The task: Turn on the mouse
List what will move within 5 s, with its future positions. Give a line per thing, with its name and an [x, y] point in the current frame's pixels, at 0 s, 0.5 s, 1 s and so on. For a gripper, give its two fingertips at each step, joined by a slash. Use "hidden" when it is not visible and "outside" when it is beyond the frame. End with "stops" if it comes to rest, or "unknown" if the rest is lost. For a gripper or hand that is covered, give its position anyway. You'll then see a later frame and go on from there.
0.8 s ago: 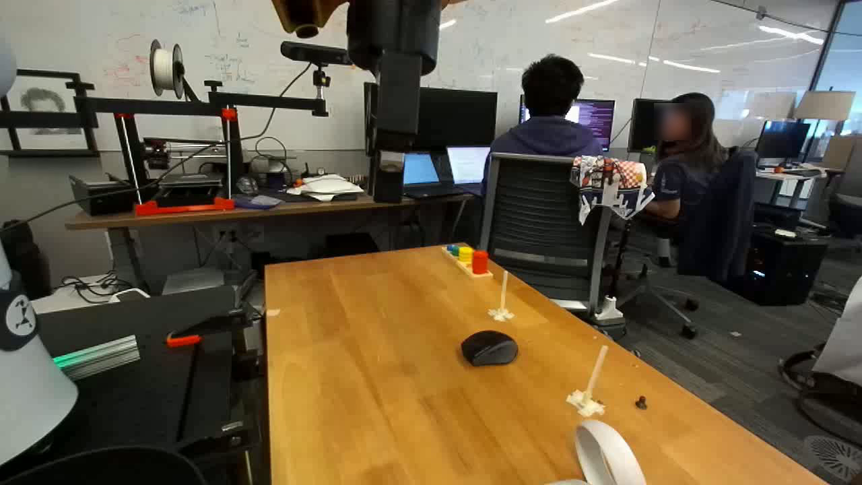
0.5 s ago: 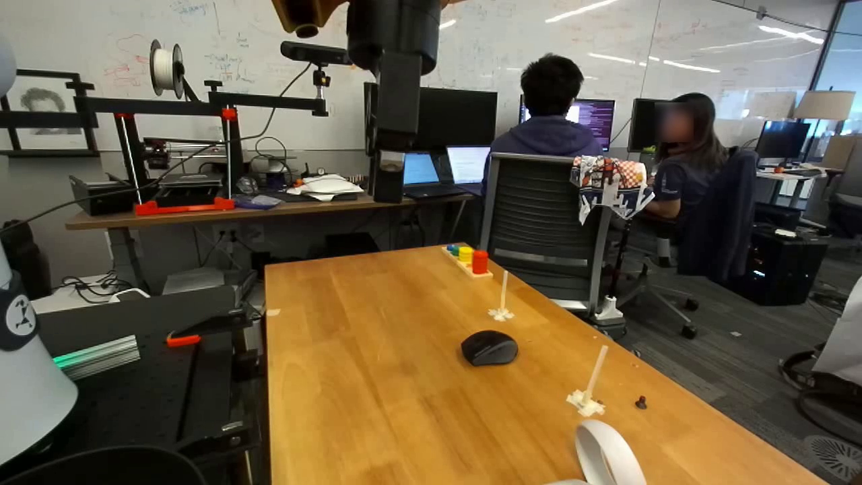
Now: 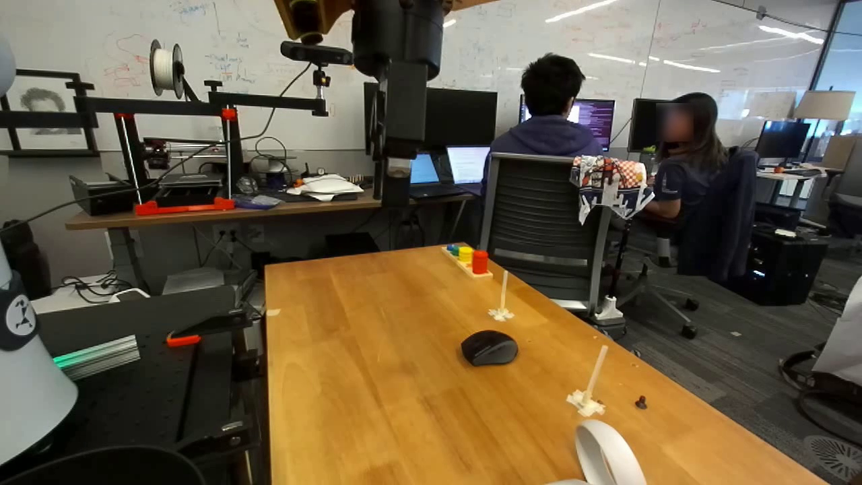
gripper: [396, 208]/[384, 202] [458, 219]/[434, 211] [486, 261]/[470, 255] [488, 293]/[487, 293] [486, 324]/[484, 323] [487, 343]/[485, 343] [485, 350]/[483, 350] [486, 350]/[485, 350] [482, 318]/[480, 318] [459, 277]/[457, 276] [438, 233]/[435, 232]

